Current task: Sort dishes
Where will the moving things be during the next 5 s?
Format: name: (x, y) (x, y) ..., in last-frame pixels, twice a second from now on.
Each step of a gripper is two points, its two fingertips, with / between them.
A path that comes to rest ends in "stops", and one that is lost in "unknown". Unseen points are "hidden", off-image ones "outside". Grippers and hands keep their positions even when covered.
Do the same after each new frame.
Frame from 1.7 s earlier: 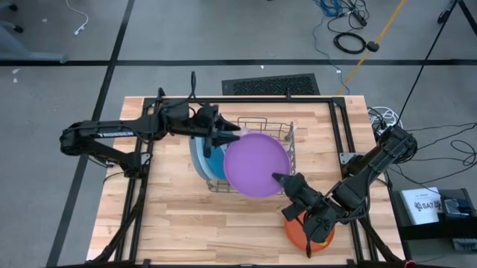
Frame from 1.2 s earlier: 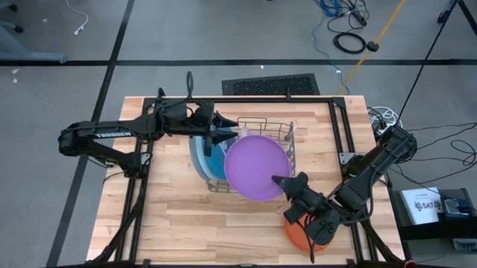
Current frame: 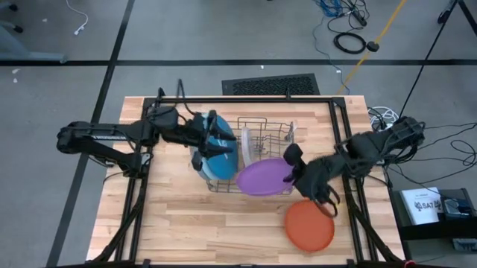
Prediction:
purple plate: (266, 176) (266, 168) (268, 157) (268, 156) (266, 156) (263, 146) (263, 132) (266, 136) (259, 141) (262, 146) (261, 147)
robot's left gripper: (236, 137)/(233, 148) (242, 152)/(238, 164) (247, 157)/(243, 168) (251, 166)/(250, 170) (247, 167)/(247, 168) (251, 149)/(251, 149) (256, 132)/(256, 132) (268, 138)/(269, 138) (264, 144)/(264, 144) (263, 148)/(264, 149) (265, 150)/(265, 150)
robot's right gripper: (286, 183)/(285, 182) (286, 169)/(285, 168) (286, 159)/(284, 158) (285, 157)/(284, 156) (287, 159)/(281, 151) (300, 131)/(297, 120) (300, 120)/(300, 110) (296, 124)/(295, 114) (306, 121)/(306, 111) (316, 119)/(316, 108) (316, 119)/(316, 109)

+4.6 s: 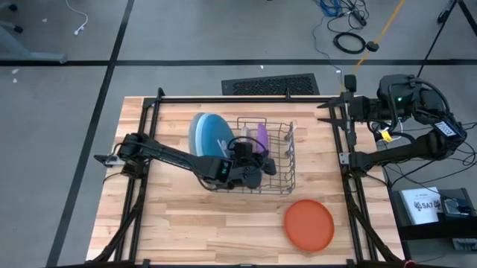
purple plate: (262, 147) (261, 147) (260, 147) (259, 147) (261, 147) (262, 147) (262, 147) (261, 147) (258, 149) (254, 152) (255, 153)
robot's left gripper: (266, 149)/(267, 149) (265, 150)/(266, 150) (264, 151)/(265, 151) (262, 151)/(264, 152) (262, 153)/(266, 154) (261, 150)/(266, 152) (260, 148)/(265, 150) (260, 147)/(265, 149) (259, 147)/(264, 149) (258, 145)/(263, 147) (255, 142)/(260, 145)
robot's right gripper: (316, 119)/(316, 109) (316, 119)/(316, 109) (316, 119)/(316, 109) (316, 121)/(315, 110) (315, 122)/(315, 112) (304, 132)/(304, 123) (277, 142)/(276, 137) (263, 140)/(263, 140) (258, 141)/(258, 141) (258, 142)/(258, 142) (254, 150)/(254, 150)

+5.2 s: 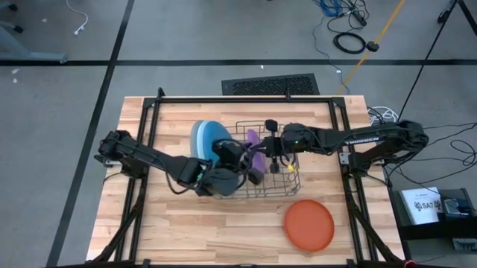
purple plate: (256, 153) (256, 153) (256, 153) (256, 153) (256, 153) (256, 153) (254, 153) (251, 154) (246, 157) (240, 160) (240, 159)
orange plate: (309, 226) (309, 226) (309, 226) (309, 226) (309, 226) (309, 226) (309, 227) (305, 234) (300, 231) (288, 219) (266, 179)
wire dish rack: (253, 160) (253, 160) (253, 160) (253, 160) (253, 160) (253, 160) (251, 160) (246, 162) stops
teal plate: (221, 153) (221, 153) (221, 153) (221, 153) (221, 153) (221, 153) (219, 153) (215, 153) (212, 153) stops
light blue plate: (215, 153) (215, 153) (215, 153) (215, 153) (215, 153) (215, 153) (213, 153) (208, 153) stops
large blue-gray plate: (208, 153) (208, 153) (208, 153) (208, 153) (208, 153) (208, 153) (206, 153) (201, 152) stops
small pale gray plate: (251, 153) (252, 153) (252, 153) (252, 153) (252, 153) (252, 153) (251, 153) (248, 154) (237, 157) stops
robot's left gripper: (253, 142)/(258, 145) (234, 142)/(238, 146) (236, 152)/(239, 157) (250, 156)/(253, 161) (262, 178)/(264, 184) (262, 185)/(264, 191) (262, 188)/(263, 194) (261, 188)/(262, 193) (259, 187)/(260, 193) (258, 184)/(260, 189) (253, 174)/(256, 179)
robot's right gripper: (251, 149)/(251, 149) (248, 146)/(248, 146) (274, 174)/(274, 174) (308, 190)/(308, 190) (308, 201)/(308, 200) (305, 206)/(304, 196) (303, 206)/(302, 200) (299, 209)/(299, 208) (298, 206)/(298, 206) (289, 195)/(289, 195) (271, 157)/(271, 157)

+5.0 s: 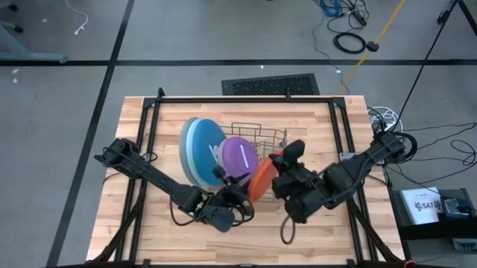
orange plate: (265, 176) (261, 151) (255, 144) (255, 141) (255, 139) (262, 145) (268, 144) (272, 147) (277, 156) stops
robot's left gripper: (252, 173)/(255, 178) (234, 158)/(239, 161) (232, 146)/(237, 149) (224, 129)/(229, 132) (235, 163)/(238, 168) (240, 172)/(243, 176) (234, 159)/(237, 164) (243, 159)/(246, 162) (244, 162)/(248, 168) (250, 165)/(256, 170) (252, 154)/(256, 160)
robot's right gripper: (270, 156)/(270, 156) (273, 132)/(273, 132) (276, 129)/(276, 129) (279, 131)/(279, 131) (280, 130)/(280, 130) (287, 128)/(287, 128) (292, 129)/(292, 129) (295, 130)/(295, 130) (296, 138)/(296, 138) stops

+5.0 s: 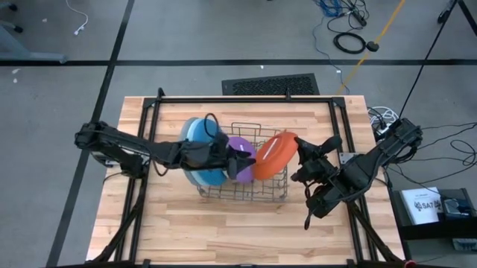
orange plate: (275, 156) (272, 150) (270, 144) (269, 150) (268, 155) (265, 157) (260, 165) (249, 165) (250, 158) stops
robot's left gripper: (252, 154)/(256, 160) (243, 142)/(247, 153) (246, 165)/(248, 181) (236, 156)/(242, 171) (240, 156)/(245, 171) (245, 151)/(249, 160) (243, 150)/(243, 152) (242, 153)/(241, 154) (246, 148)/(246, 148) (252, 148)/(251, 148) (252, 149)/(250, 149)
robot's right gripper: (295, 138)/(295, 138) (295, 129)/(295, 129) (295, 129)/(295, 129) (294, 133)/(294, 133) (294, 141)/(294, 141) (291, 143)/(291, 143) (285, 159)/(287, 156) (289, 188)/(290, 181) (286, 185)/(287, 179) stops

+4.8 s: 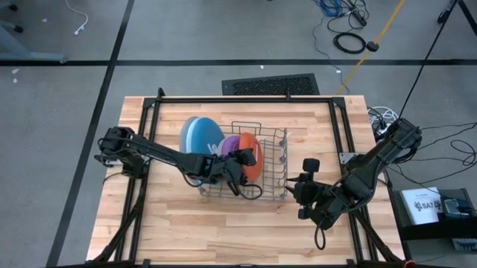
robot's left gripper: (252, 149)/(251, 149) (251, 148)/(250, 149) (247, 148)/(246, 149) (249, 147)/(242, 151) (246, 152)/(239, 155) (243, 158)/(237, 160) (225, 139)/(231, 149) (203, 136)/(203, 137) (198, 140)/(198, 140) (185, 137)/(185, 137) (187, 143)/(187, 143)
robot's right gripper: (286, 186)/(286, 180) (286, 186)/(286, 180) (285, 186)/(286, 180) (285, 186)/(286, 180) (285, 186)/(286, 180) (285, 186)/(286, 180) (282, 181)/(283, 175) (291, 175)/(292, 170) (312, 159)/(312, 159) (316, 163)/(316, 163) (317, 167)/(317, 167)

